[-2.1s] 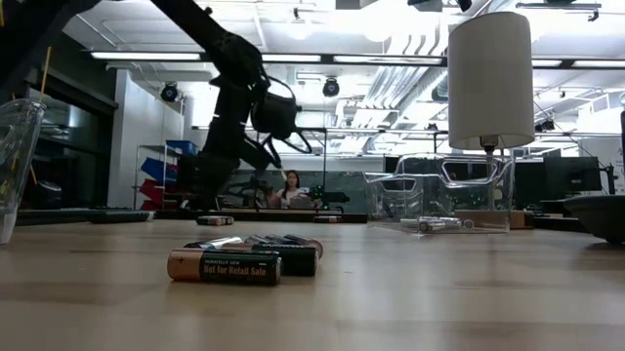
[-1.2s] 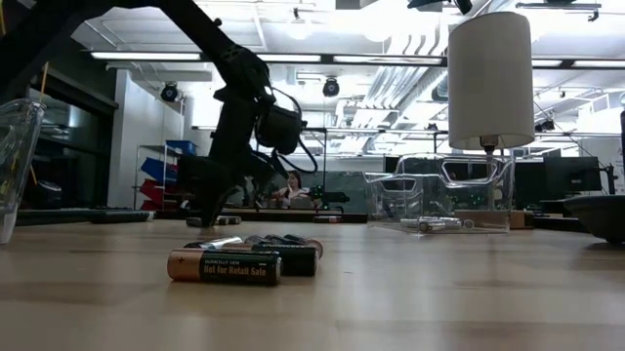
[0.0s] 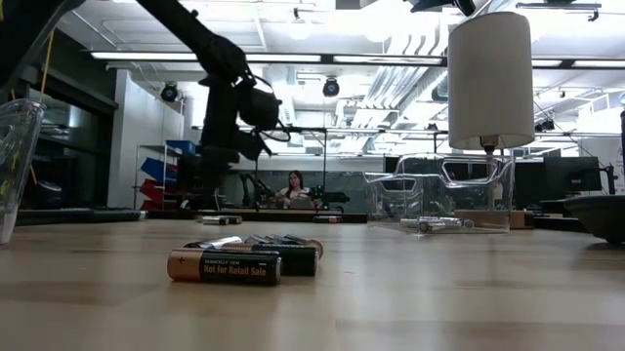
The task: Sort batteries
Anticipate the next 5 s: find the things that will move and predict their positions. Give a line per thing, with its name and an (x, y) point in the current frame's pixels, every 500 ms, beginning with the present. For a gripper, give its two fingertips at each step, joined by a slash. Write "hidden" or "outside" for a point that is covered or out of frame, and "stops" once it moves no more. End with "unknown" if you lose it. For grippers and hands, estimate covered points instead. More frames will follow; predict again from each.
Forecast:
silver battery: (215, 220) (213, 221) (211, 221) (242, 201) (350, 134) (409, 192) (417, 221) stops
black and copper battery: (203, 219) (223, 219) (243, 219) (255, 218) stops
robot's left gripper: (207, 196)/(207, 197) (209, 211)/(205, 215) (209, 222)/(206, 223) (202, 212)/(202, 212) (343, 145)/(343, 144) (400, 148)/(407, 145) (340, 76)/(350, 59) (240, 35)/(243, 8) (228, 0)/outside stops
robot's right gripper: (402, 1)/(409, 11) (396, 10)/(404, 20) (392, 15)/(400, 25) outside/(404, 5) outside outside outside outside/(390, 8) (298, 170)/(329, 189) (301, 229)/(335, 237) (287, 231)/(318, 237)

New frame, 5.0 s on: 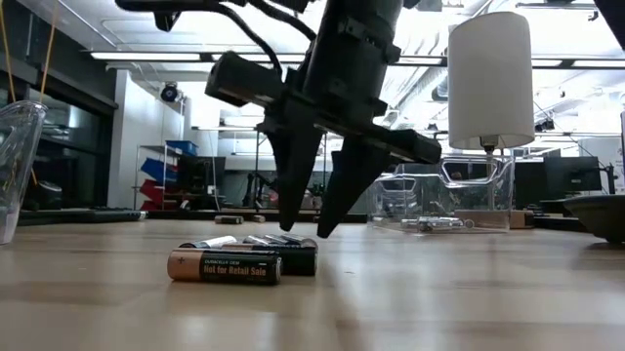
clear plastic bin: (8, 173) (8, 173) (8, 173) (8, 173) (8, 173) (8, 173) (8, 173) (29, 178) (61, 181) (86, 183) (86, 183)
black and copper battery: (300, 247) (317, 250) (343, 254) (346, 255) (350, 256) (357, 233) (378, 114) (373, 73) (298, 54) (207, 50) (122, 127)
robot's left gripper: outside outside (183, 2)/outside (169, 22)/outside (172, 23)/outside (106, 48)/(90, 7) outside (57, 166)/(57, 166) (183, 156)/(183, 156) (158, 70)/(158, 70) (145, 22)/(145, 22)
robot's right gripper: (287, 231)/(318, 237) (298, 274)/(328, 276) (350, 219)/(351, 219) (355, 147)/(354, 157) (345, 252)/(328, 237) (369, 283)/(366, 279) (378, 118)/(378, 118) (369, 80)/(370, 81) (363, 77)/(365, 78) (182, 53)/(187, 57) (119, 82)/(149, 104)

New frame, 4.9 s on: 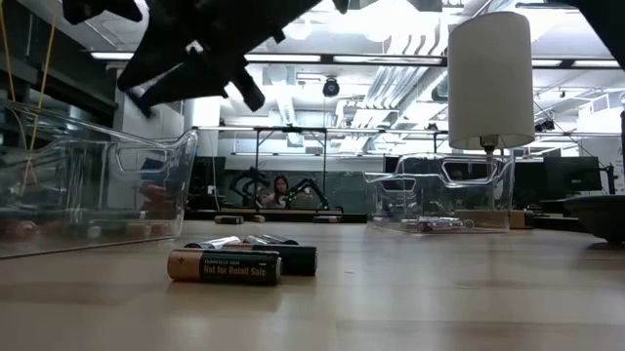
black and copper battery: (137, 101) (64, 231) (76, 230) (94, 230) stops
black and copper battery: (281, 246) (281, 246) (281, 246) (301, 247) (274, 201) (206, 122) (134, 107) (58, 187) (9, 235) stops
silver battery: (261, 245) (261, 245) (261, 245) (265, 246) (271, 246) (276, 246) (279, 246) (279, 246) (279, 246) (293, 244) (307, 241)
robot's left gripper: (143, 21)/(143, 21) (157, 33)/(157, 33) (166, 29)/(166, 29) (172, 22)/(172, 22) (171, 22)/(171, 22) (171, 22)/(171, 22) (172, 22)/(172, 22) (173, 21)/(173, 21) (178, 16)/(178, 16) (181, 21)/(181, 21) (182, 22)/(182, 22)
robot's right gripper: (123, 89)/(140, 101) (248, 32)/(285, 73) (260, 210)/(308, 221) (265, 248)/(314, 255) (316, 268)/(362, 269) (352, 250)/(360, 250) (118, 37)/(124, 43) (119, 9)/(165, 61) (258, 174)/(314, 196) (289, 275)/(325, 268) (407, 118)/(407, 118)

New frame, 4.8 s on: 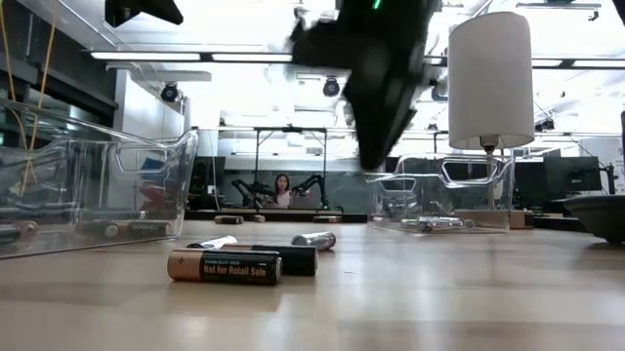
silver battery: (313, 241) (298, 241) (290, 241) (282, 240) (288, 232) (348, 192) (409, 152) (434, 160) (435, 200) (436, 224) (436, 224)
silver battery: (211, 248) (211, 248) (211, 248) (211, 248) (211, 248) (211, 248) (211, 248) (211, 248) (211, 248) (223, 245) (254, 238)
robot's left gripper: (182, 22)/(182, 22) (182, 22)/(182, 22) (182, 22)/(182, 22) (182, 22)/(182, 22) (182, 22)/(182, 22) (182, 23)/(182, 23) (182, 22)/(182, 22) (190, 36)/(190, 36) (197, 52)/(197, 52) (209, 35)/(209, 35) (209, 36)/(209, 36)
robot's right gripper: (366, 190)/(367, 190) (453, 120)/(454, 120) (372, 109)/(391, 121) (285, 150)/(287, 160) (282, 232)/(260, 223) (330, 245)/(327, 244) (405, 117)/(407, 117) (420, 145)/(438, 148) (346, 49)/(319, 80) (252, 211)/(212, 195) (244, 282)/(207, 266)

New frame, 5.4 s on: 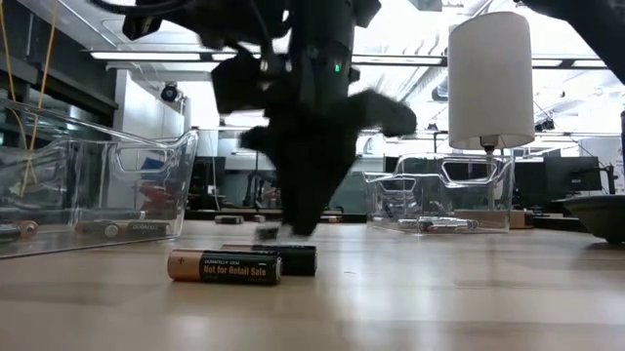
black and copper battery: (269, 259) (269, 259) (269, 259) (269, 259) (264, 249) (241, 199) (218, 149) (132, 173) (33, 233) (53, 235) (69, 235)
silver battery: (278, 232) (385, 167) (433, 162) (441, 197) (447, 225) stops
robot's left gripper: (210, 35)/(210, 35) (210, 34)/(210, 34) (211, 33)/(211, 33) (211, 33)/(211, 33) (209, 30)/(209, 30) (209, 30)/(209, 30) (209, 30)/(209, 30) (203, 1)/(203, 1) outside (219, 17)/(220, 16) (227, 58)/(231, 43)
robot's right gripper: (294, 240)/(289, 239) (398, 142)/(398, 142) (437, 154)/(446, 158) (381, 51)/(372, 82) (287, 205)/(283, 204) (284, 257)/(289, 248) (295, 264)/(296, 262) (137, 62)/(141, 65) (137, 73)/(165, 94) (312, 72)/(296, 108) (228, 106)/(258, 136)

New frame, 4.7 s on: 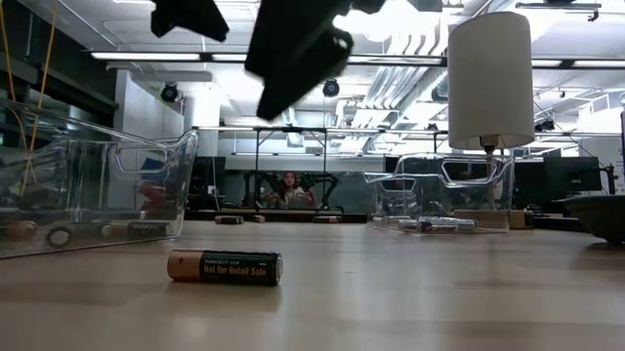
black and copper battery: (225, 266) (225, 266) (225, 266) (221, 268) (191, 250) (128, 121) (79, 232) (93, 232) stops
black and copper battery: (61, 236) (74, 235) (74, 235) (74, 235) (74, 235) (73, 235) (44, 235) (4, 234) stops
robot's left gripper: (224, 38)/(227, 33) (218, 60)/(218, 42) (153, 9)/outside outside outside outside outside (213, 93)/(223, 82) (212, 196)/(219, 196) (224, 214)/(229, 216) (221, 221)/(223, 223)
robot's right gripper: (252, 86)/(261, 123) (227, 170)/(258, 178) (271, 282)/(277, 257) (222, 323)/(232, 303) (203, 267)/(207, 264) (146, 70)/(150, 72) (121, 98)/(149, 108) (256, 56)/(270, 74) (292, 20)/(314, 41) (292, 25)/(315, 46) (298, 33)/(321, 52)

